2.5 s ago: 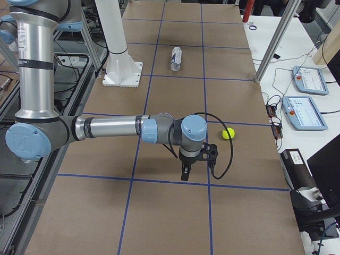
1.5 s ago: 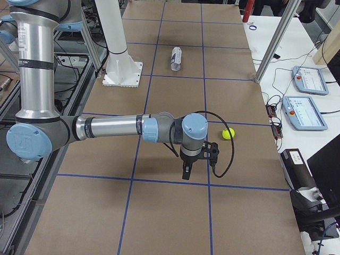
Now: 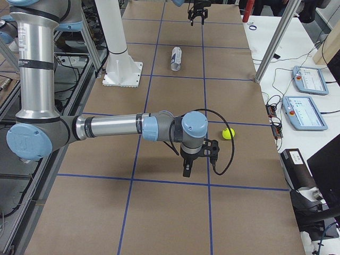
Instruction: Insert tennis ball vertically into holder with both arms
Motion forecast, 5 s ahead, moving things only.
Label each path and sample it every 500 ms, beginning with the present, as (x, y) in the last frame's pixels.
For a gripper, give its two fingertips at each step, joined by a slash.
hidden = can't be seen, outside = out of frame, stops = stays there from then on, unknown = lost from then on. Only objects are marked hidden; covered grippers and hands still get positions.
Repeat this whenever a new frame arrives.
robot's left gripper: (202, 25)/(192, 26) (194, 41)/(183, 41) (191, 49)/(179, 49) (186, 56)/(175, 56) (186, 59)/(174, 59) (185, 62)/(174, 61) (185, 62)/(173, 62) (183, 64)/(172, 63) (182, 65)/(171, 64) (181, 66)/(170, 65) (180, 67)/(169, 66)

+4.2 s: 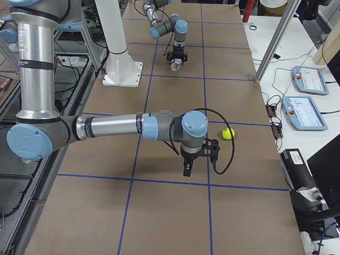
clear tennis ball can: (176, 58) (176, 58) (176, 58) (176, 59) (178, 57) (180, 55) (184, 52) (190, 50) (195, 49) (198, 52) (198, 53)
robot's left gripper: (182, 65)/(170, 65) (180, 66)/(169, 65) (180, 67)/(169, 66) (181, 68)/(170, 67) (181, 68)/(171, 67) (183, 65)/(174, 64) (189, 56)/(179, 57) (198, 47)/(187, 50) (206, 40)/(196, 43) stops
robot's right gripper: (189, 154)/(187, 173) (189, 154)/(187, 173) (189, 155)/(187, 173) (189, 154)/(187, 172) (189, 154)/(187, 172) (190, 154)/(187, 172) (190, 152)/(188, 170) (192, 149)/(190, 167) (193, 145)/(192, 163) (194, 143)/(194, 162) (194, 143)/(194, 161)

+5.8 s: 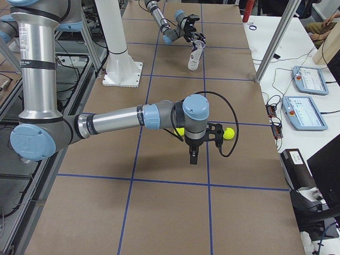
clear tennis ball can: (196, 55) (194, 57) (193, 59) (191, 60) (190, 60) stops
robot's left gripper: (204, 44)/(196, 46) (200, 47)/(191, 49) (200, 48)/(191, 49) (200, 48)/(191, 50) (200, 48)/(190, 49) (200, 48)/(190, 49) (200, 48)/(190, 49) (199, 42)/(188, 43) (195, 35)/(184, 36) (194, 37)/(184, 38) (194, 41)/(185, 43)
robot's right gripper: (194, 143)/(194, 161) (194, 143)/(194, 161) (194, 143)/(194, 162) (194, 144)/(194, 162) (194, 144)/(193, 162) (194, 144)/(194, 162) (194, 144)/(194, 162) (194, 143)/(194, 161) (194, 143)/(194, 161) (198, 141)/(198, 159) (196, 134)/(195, 151)

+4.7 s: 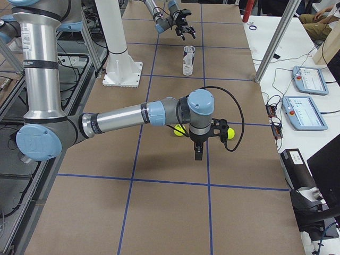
yellow tennis ball: (180, 130) (180, 130) (180, 130) (180, 130) (180, 130) (180, 130) (182, 128) (185, 125) (194, 112) (196, 103) (199, 94)
robot's left gripper: (195, 38)/(185, 40) (194, 42)/(185, 44) (194, 42)/(185, 44) (194, 43)/(185, 45) (194, 43)/(185, 45) (194, 43)/(185, 45) (194, 43)/(185, 45) (194, 44)/(185, 47) (191, 48)/(182, 50) (186, 54)/(176, 55) (186, 57)/(176, 59)
robot's right gripper: (198, 139)/(198, 158) (195, 132)/(195, 149) (191, 122)/(191, 137) (185, 119)/(185, 132) (181, 121)/(182, 134) (179, 124)/(179, 136) (179, 125)/(180, 136) (185, 121)/(186, 130) (193, 107)/(194, 117) (197, 96)/(198, 105) (198, 89)/(199, 98)

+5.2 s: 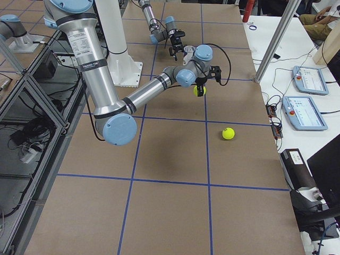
yellow tennis ball: (200, 90) (199, 88) (199, 85) (199, 83) (199, 81) (199, 80) (199, 79) (198, 77) (197, 73) (195, 67) (192, 60)
robot's left gripper: (187, 59)/(177, 61) (188, 61)/(178, 63) (189, 60)/(179, 63) (190, 60)/(179, 63) (190, 61)/(180, 64) (191, 62)/(181, 65) (192, 65)/(182, 68) stops
robot's right gripper: (198, 87)/(199, 96) (198, 84)/(199, 93) (198, 82)/(199, 90) (198, 79)/(199, 87) (198, 77)/(199, 86) (198, 76)/(199, 85) (198, 76)/(199, 85) (197, 74)/(198, 83) (196, 69)/(197, 77) (193, 64)/(195, 73) (191, 56)/(192, 65)

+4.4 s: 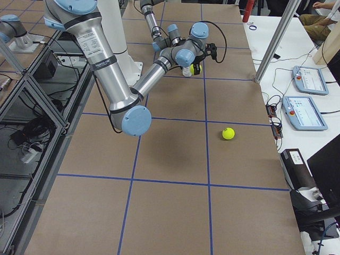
yellow tennis ball: (195, 69) (193, 61) (193, 55) (194, 49) (195, 43) (195, 41) (194, 42) (193, 43) (193, 43) (192, 50) (189, 63)
robot's right gripper: (194, 66)/(196, 75) (191, 59)/(193, 67) (190, 49)/(192, 58) (195, 39)/(196, 48) (195, 37)/(196, 45) (194, 38)/(195, 46) (193, 39)/(194, 47) (192, 40)/(193, 48) stops

